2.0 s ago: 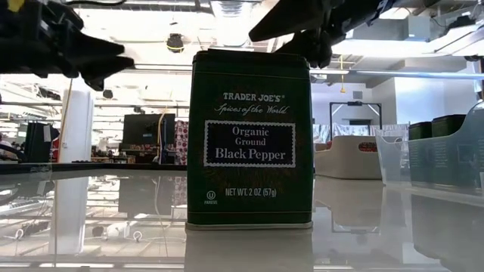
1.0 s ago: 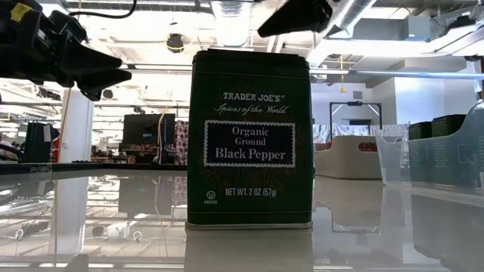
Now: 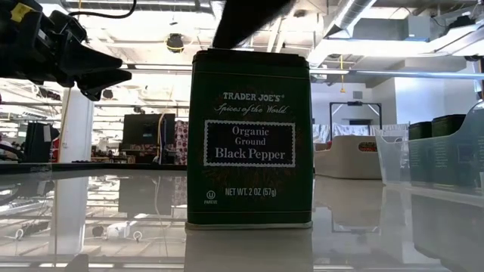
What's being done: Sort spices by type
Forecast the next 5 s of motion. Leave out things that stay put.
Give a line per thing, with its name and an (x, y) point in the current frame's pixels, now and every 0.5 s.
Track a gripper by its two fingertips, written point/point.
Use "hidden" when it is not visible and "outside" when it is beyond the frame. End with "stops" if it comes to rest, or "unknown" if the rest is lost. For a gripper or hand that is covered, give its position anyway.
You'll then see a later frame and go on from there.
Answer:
green black pepper tin: (250, 139) (250, 139) (249, 138) (247, 137) (345, 48) hidden (461, 23) hidden hidden hidden hidden
robot's right gripper: outside/(229, 46) (252, 69)/(247, 99) (262, 107)/(253, 120) (258, 113)/(251, 117) (337, 18)/(321, 32) outside outside outside outside outside outside

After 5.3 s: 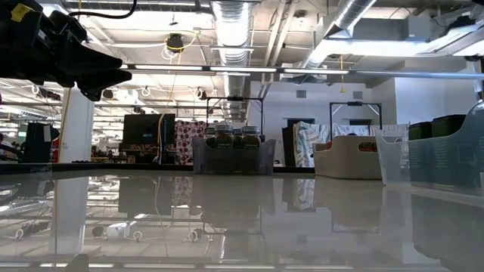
robot's right gripper: outside outside outside outside outside outside outside outside (448, 25)/(423, 46) (368, 59)/(355, 77) (363, 65)/(351, 82)

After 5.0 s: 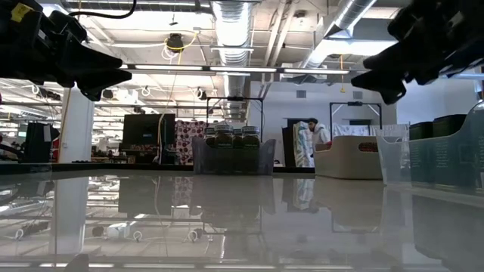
robot's right gripper: (361, 65)/(349, 82) (392, 47)/(373, 68) (400, 53)/(380, 71) (391, 63)/(378, 80) (391, 67)/(378, 81) (391, 86)/(378, 99) (392, 103)/(379, 114) (392, 107)/(379, 118) stops

